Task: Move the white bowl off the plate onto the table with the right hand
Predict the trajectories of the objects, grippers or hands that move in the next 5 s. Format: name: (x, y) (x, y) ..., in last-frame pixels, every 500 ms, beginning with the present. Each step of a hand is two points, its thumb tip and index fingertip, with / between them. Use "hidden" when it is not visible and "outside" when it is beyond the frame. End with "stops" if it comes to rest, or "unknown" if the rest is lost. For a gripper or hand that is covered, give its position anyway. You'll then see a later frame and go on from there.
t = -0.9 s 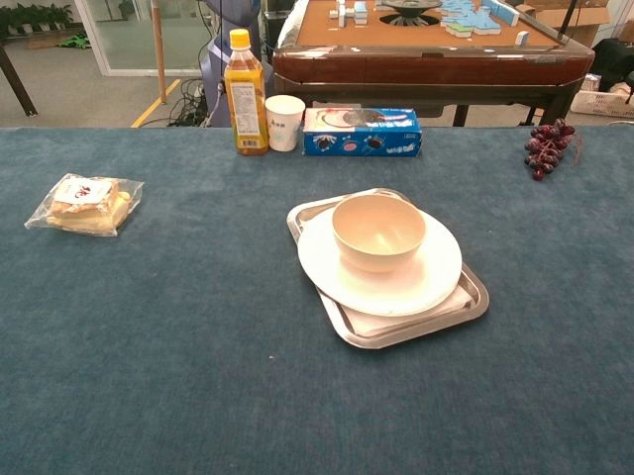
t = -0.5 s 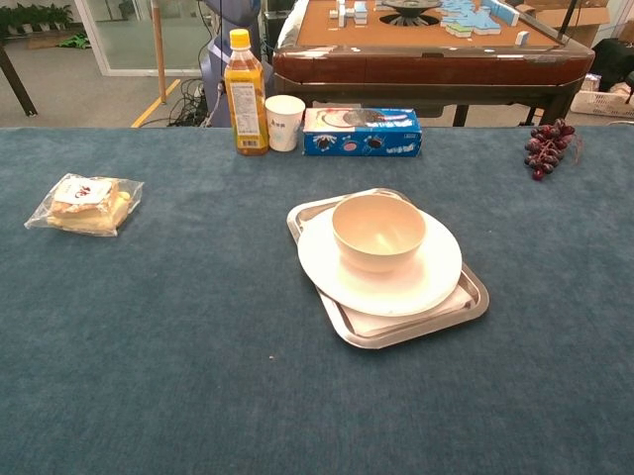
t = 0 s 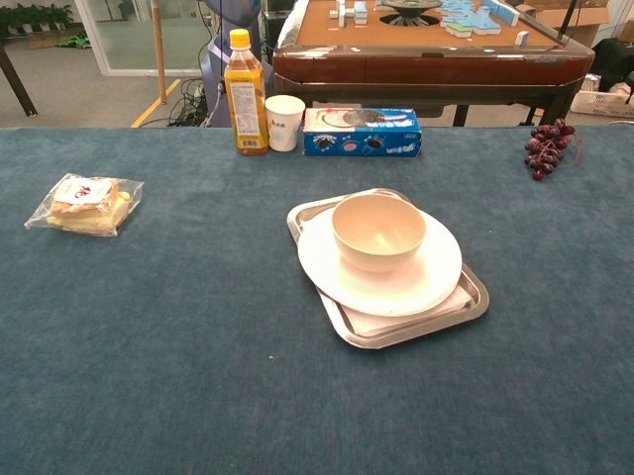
off-white bowl: (379, 233) (379, 233) (379, 233) (379, 233) (379, 233) (378, 231) (391, 228) (409, 218) (428, 198) (490, 187) (547, 211)
right robot hand: outside (612, 207)/(589, 160) (512, 219)/(488, 178) (460, 244)/(431, 206) (422, 256)/(402, 227) (408, 258)/(397, 238) (402, 258)/(399, 244) (403, 253)/(409, 240) (422, 235)/(432, 221) (481, 222)/(495, 208) (533, 243)/(550, 231)

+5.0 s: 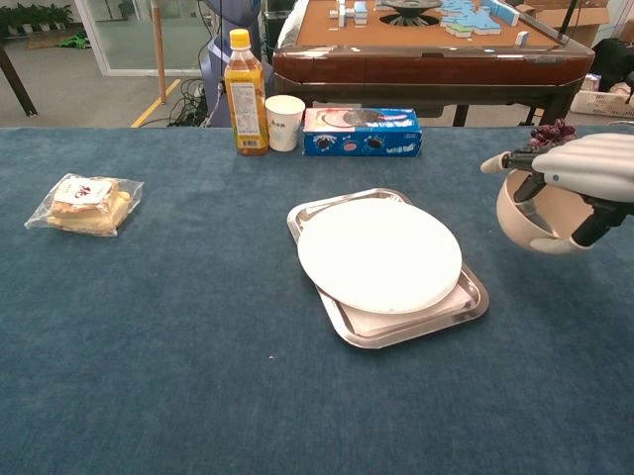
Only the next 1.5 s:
off-white bowl: (547, 211) (543, 235) (540, 240) (540, 240)
right robot hand: (533, 243)/(550, 231) (545, 273)/(533, 240) (587, 236)/(573, 193) outside

